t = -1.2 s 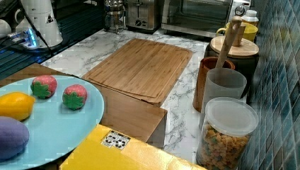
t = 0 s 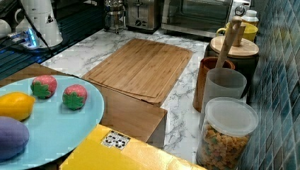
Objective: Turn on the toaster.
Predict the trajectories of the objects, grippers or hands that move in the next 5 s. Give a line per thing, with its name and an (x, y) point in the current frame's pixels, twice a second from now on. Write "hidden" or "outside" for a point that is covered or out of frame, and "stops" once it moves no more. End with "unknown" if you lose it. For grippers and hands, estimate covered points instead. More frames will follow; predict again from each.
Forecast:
toaster lever: (138, 4) (138, 4) (138, 4) (138, 4) (138, 4) (138, 4) (138, 6) (137, 12) (137, 14) stops

